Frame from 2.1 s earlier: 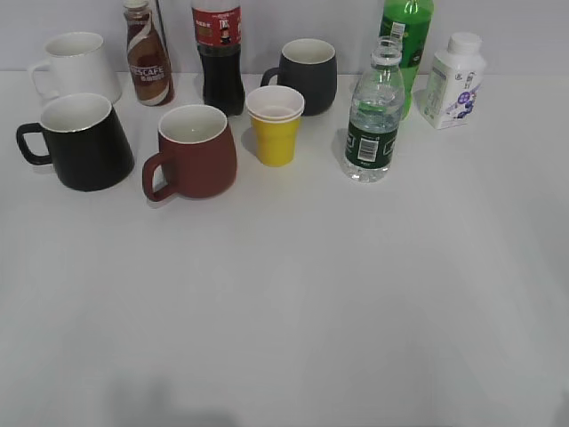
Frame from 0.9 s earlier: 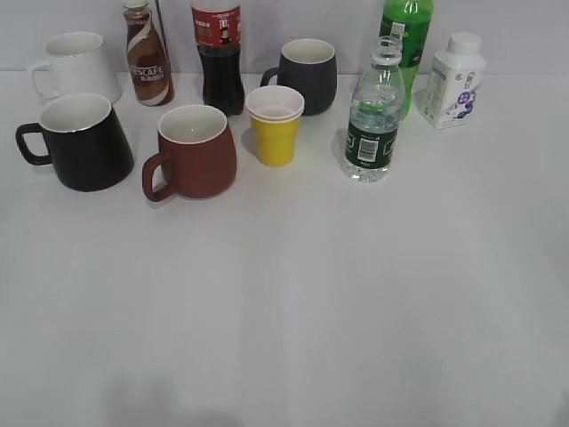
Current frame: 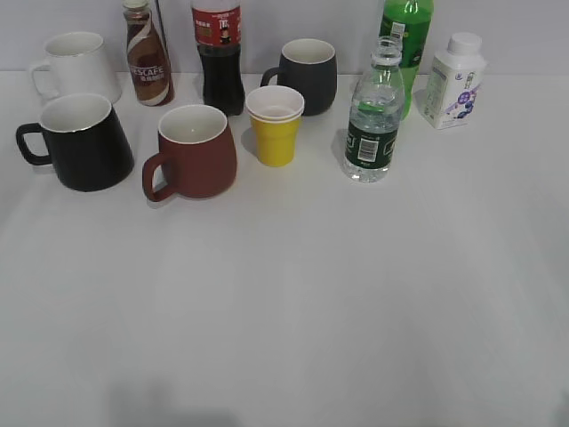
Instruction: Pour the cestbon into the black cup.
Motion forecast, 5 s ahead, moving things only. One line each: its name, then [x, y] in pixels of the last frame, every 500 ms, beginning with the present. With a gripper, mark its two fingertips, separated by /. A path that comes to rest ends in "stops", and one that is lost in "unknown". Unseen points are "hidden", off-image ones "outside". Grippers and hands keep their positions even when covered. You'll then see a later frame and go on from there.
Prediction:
black mug: [81, 142] [81, 142] [81, 142] [81, 142] [81, 142] [81, 141] [82, 140] [85, 137] [84, 123] [56, 81] [42, 60]
robot's left gripper: outside outside outside/[24, 166] outside/[26, 154] [11, 152]/[37, 152] [17, 143]/[37, 143] [21, 141]/[40, 141] [45, 123]/[50, 123] [44, 114]/[48, 114] outside/[1, 65] outside
robot's right gripper: outside outside outside outside outside outside outside outside outside outside [477, 129]/[510, 127]

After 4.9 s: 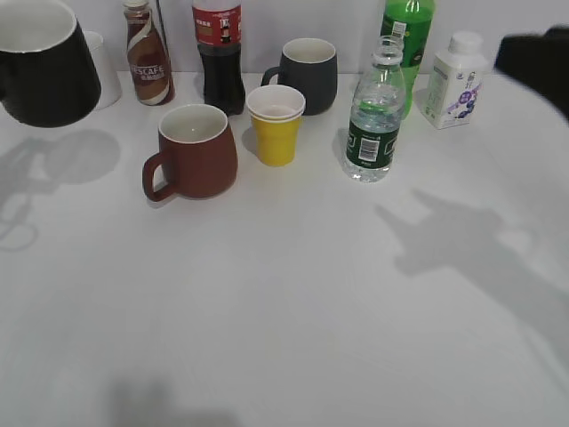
black mug: [43, 61] [40, 56] [38, 52] [45, 56] [65, 71] [142, 113] [205, 170] [221, 189] [225, 196] [227, 198] [227, 201]
clear Cestbon water bottle: [374, 115] [375, 114] [375, 113] [371, 98] [360, 62] [340, 26] [321, 60] [315, 76] [310, 70] [306, 63] [306, 61]
robot's left gripper: outside outside outside outside outside [100, 73]/[104, 75] [159, 123]/[163, 125] [184, 141]/[188, 143] [183, 144]/[186, 147] stops
robot's right gripper: [501, 69]/[537, 63] [531, 103]/outside [387, 139]/[442, 129] [352, 130]/[403, 124] [344, 131]/[376, 127] [328, 79]/[353, 40] [307, 90]/[314, 41] [312, 88]/[306, 38] [306, 72]/[296, 23] [303, 64]/[292, 15] [303, 63]/[292, 13]

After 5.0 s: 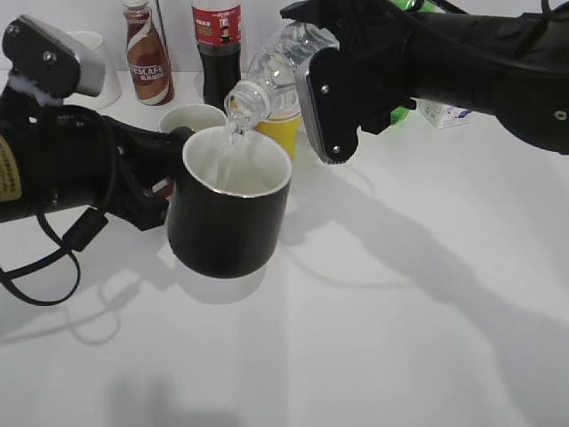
black mug: [227, 201] [225, 199] [171, 105] [126, 106] [84, 126] [87, 138] [90, 150] [92, 155] stops
clear Cestbon water bottle: [306, 61] [308, 60] [328, 45] [367, 78] [410, 120] [411, 116] [413, 111] [412, 117] [409, 130] stops
robot's left gripper: [182, 148]/[186, 151] [183, 148]/[187, 151] [130, 68]/[135, 69] [5, 39]/[10, 40] [33, 118]/[37, 118] [44, 144]/[48, 144] [35, 154]/[50, 153] [20, 184]/[37, 183] [4, 162]/[23, 161] outside/[1, 111] outside
robot's right gripper: [303, 63]/[292, 13] [301, 63]/[295, 11] [288, 55]/[323, 33] [349, 126]/[384, 117] [373, 146]/[408, 138] [373, 146]/[408, 139] [374, 144]/[410, 138] [397, 115]/[433, 112] [375, 149]/[415, 139] [385, 78]/[441, 64] [510, 22]/outside

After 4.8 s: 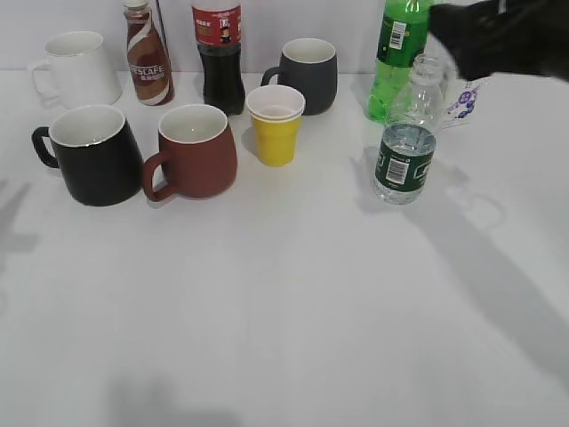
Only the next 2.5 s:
robot's right gripper: [441, 19]/[509, 0] outside outside stops

